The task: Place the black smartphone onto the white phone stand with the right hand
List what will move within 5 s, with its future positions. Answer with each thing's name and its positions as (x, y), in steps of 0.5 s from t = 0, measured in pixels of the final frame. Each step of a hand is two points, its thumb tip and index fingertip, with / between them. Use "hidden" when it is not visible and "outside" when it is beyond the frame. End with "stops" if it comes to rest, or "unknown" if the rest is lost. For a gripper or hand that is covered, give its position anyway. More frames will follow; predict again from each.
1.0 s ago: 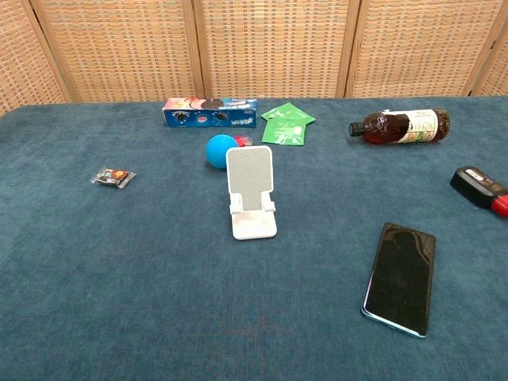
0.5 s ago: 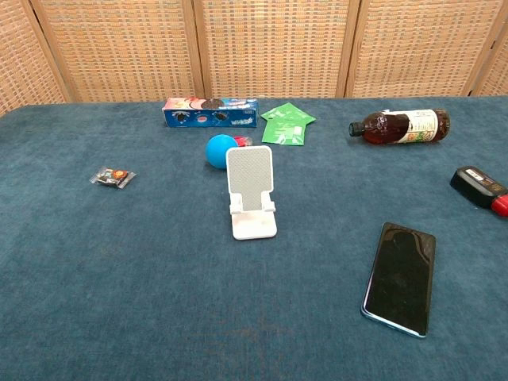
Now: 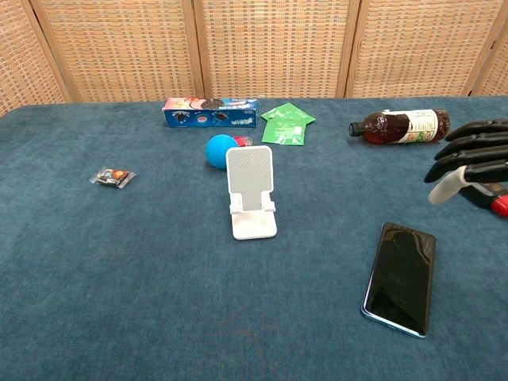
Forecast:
black smartphone: (400, 279) (400, 279) (400, 279) (400, 279) (400, 278) (399, 278) (396, 275) (397, 275) (393, 247) (348, 136) (275, 112)
five-fingered robot hand: (506, 230)/(433, 198) (465, 288)/(381, 256) (455, 303)/(373, 276) (448, 313)/(370, 287) (444, 316)/(368, 289) (437, 313)/(366, 287) (430, 310)/(353, 278) (432, 312)/(357, 284) (426, 288)/(351, 264) (376, 178)/(304, 168) (303, 157)/(237, 159)

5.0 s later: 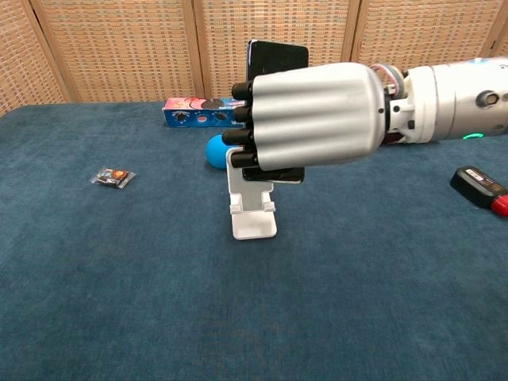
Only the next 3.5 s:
black smartphone: (275, 112) (256, 130) (252, 148) (250, 150) (248, 152) stops
five-fingered robot hand: (303, 157)/(237, 159) (283, 173)/(219, 181) (278, 187)/(218, 195) (276, 190)/(216, 197) (276, 194)/(211, 200) (281, 188)/(201, 195) (321, 150)/(240, 137) (446, 90)/(373, 5)

